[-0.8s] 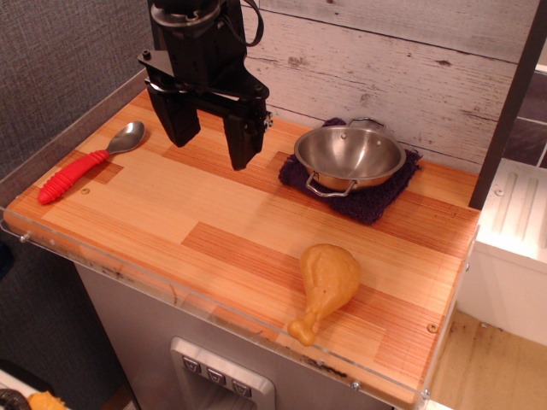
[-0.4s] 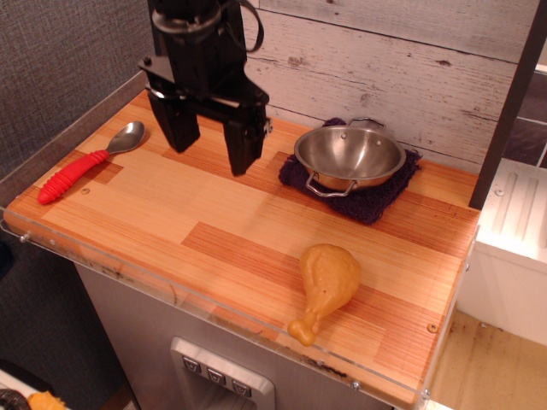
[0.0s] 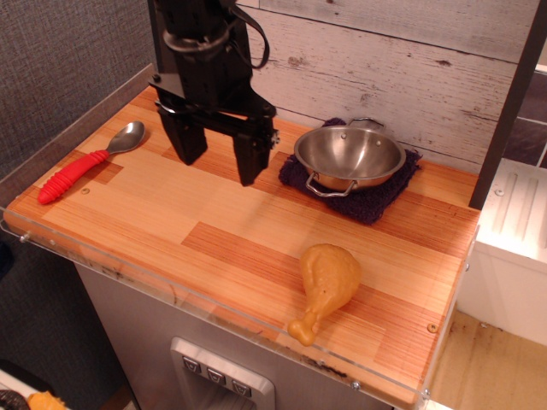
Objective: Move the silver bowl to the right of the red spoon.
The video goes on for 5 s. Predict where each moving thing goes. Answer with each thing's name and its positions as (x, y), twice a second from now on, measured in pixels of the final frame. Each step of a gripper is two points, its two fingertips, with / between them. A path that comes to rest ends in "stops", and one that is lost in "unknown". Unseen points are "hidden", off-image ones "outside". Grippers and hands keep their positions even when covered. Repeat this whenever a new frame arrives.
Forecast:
silver bowl: (350, 158) (350, 158) (350, 158) (354, 160) (340, 153) (293, 133) (246, 112) (215, 138) (190, 151) (168, 161) (164, 167)
black robot gripper: (190, 163)/(247, 184) (224, 139)/(281, 152) (264, 138)/(321, 149) (291, 156)/(332, 167) (283, 151)/(305, 157) (240, 126)/(255, 130) (197, 100)/(204, 103) (171, 122)/(178, 126) (147, 135)/(154, 139) (122, 152)/(130, 155) (98, 146)/(136, 150)

